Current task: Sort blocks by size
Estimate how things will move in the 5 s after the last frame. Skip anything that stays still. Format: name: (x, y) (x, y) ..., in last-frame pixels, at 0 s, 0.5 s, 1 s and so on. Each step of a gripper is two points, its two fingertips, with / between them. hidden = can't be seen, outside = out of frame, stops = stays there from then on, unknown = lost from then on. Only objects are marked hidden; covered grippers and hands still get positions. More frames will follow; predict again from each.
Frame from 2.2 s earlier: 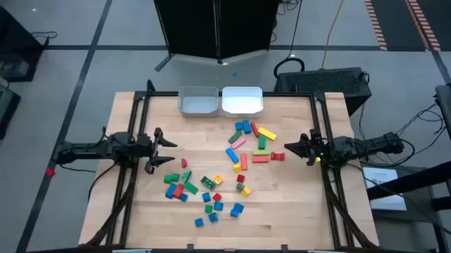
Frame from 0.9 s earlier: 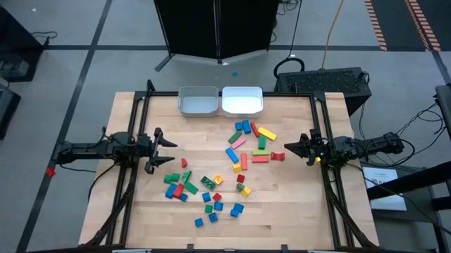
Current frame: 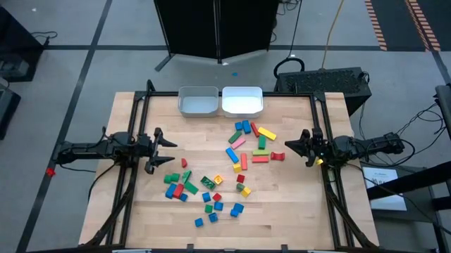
robot's left gripper: (178, 147)/(176, 158) (172, 136)/(169, 147) (150, 115)/(147, 126) (147, 113)/(144, 123) (165, 120)/(163, 127) (177, 143)/(183, 149) (176, 158)/(185, 161) (179, 160)/(189, 163) (182, 161)/(188, 164) (192, 162)/(194, 163) (192, 118)/(195, 119)
robot's right gripper: (285, 143)/(285, 143) (287, 139)/(287, 139) (288, 137)/(288, 137) (288, 137)/(288, 136) (296, 130)/(296, 130) (297, 131)/(296, 130) (293, 134)/(292, 131) (292, 135)/(291, 131) (292, 136)/(290, 132) stops

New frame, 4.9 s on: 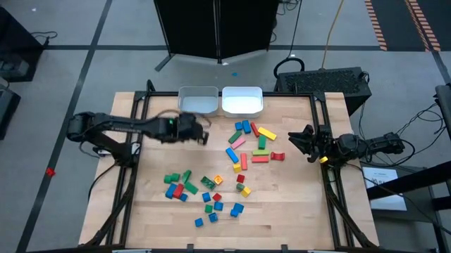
green triangular block: (191, 188) (191, 188) (191, 188) (191, 188) (191, 188) (191, 189) (193, 192) (198, 198) stops
robot's left gripper: (196, 127)/(198, 127) (186, 100)/(189, 101) (190, 107)/(197, 111) (185, 148)/(193, 154) (181, 165)/(189, 171) (183, 173)/(191, 180) (187, 175)/(189, 178) (201, 137)/(203, 139) (190, 99)/(192, 101) (195, 98)/(202, 105) (207, 160)/(203, 168)

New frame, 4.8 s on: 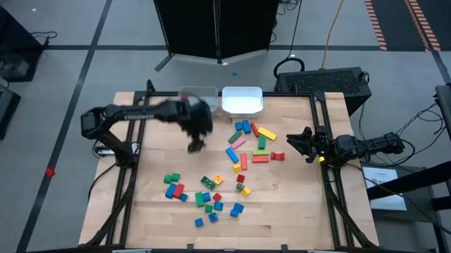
green toy brick: (208, 183) (208, 183) (208, 183) (208, 183) (208, 183) (208, 183) hidden hidden hidden (185, 108) (185, 108)
robot's left gripper: (206, 140)/(205, 148) (208, 170)/(203, 179) (207, 176)/(202, 185) (210, 176)/(205, 185) (212, 177)/(207, 187) (208, 182)/(206, 187) (207, 154)/(207, 159) (187, 102)/(190, 105) (188, 98)/(196, 106) (213, 143)/(212, 154) (220, 164)/(219, 176)

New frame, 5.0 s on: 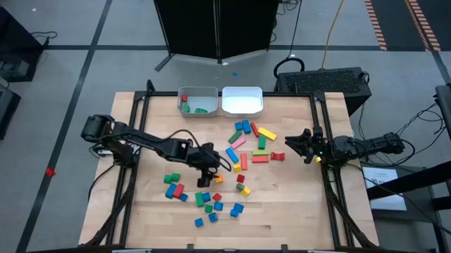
orange toy brick: (218, 179) (218, 179) (218, 179) (218, 179) (213, 152) (203, 117) (195, 96) hidden hidden (190, 98) (190, 98)
robot's left gripper: (220, 164)/(219, 176) (221, 169)/(221, 181) (222, 171)/(222, 183) (220, 174)/(220, 182) (216, 163)/(217, 168) (198, 102)/(201, 106) (193, 97)/(197, 102) (204, 99)/(209, 108) (228, 151)/(224, 164) (241, 176)/(235, 187) (245, 184)/(240, 193)

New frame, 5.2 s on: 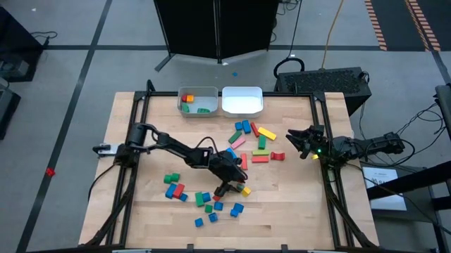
small dark green block: (240, 187) (240, 183) hidden hidden (210, 107) stops
robot's left gripper: (244, 183)/(240, 191) (240, 181)/(239, 184) (227, 132)/(228, 135) (200, 99)/(201, 101) (198, 102)/(203, 114) (195, 159)/(193, 171) (206, 179)/(198, 192) (211, 185)/(203, 197) (213, 190)/(204, 200) (210, 193)/(201, 203) (211, 188)/(201, 197)

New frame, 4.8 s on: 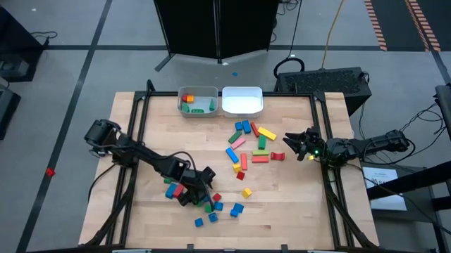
blue cube: (206, 197) (206, 197) (206, 197) hidden hidden hidden (198, 99) stops
robot's left gripper: (212, 189)/(202, 198) (212, 190)/(202, 198) (213, 197)/(206, 202) (215, 187)/(212, 191) (211, 116)/(213, 121) (198, 96)/(202, 103) (190, 116)/(195, 126) (174, 143)/(185, 149) (170, 166)/(182, 172) (171, 174)/(182, 180) (176, 178)/(183, 182)

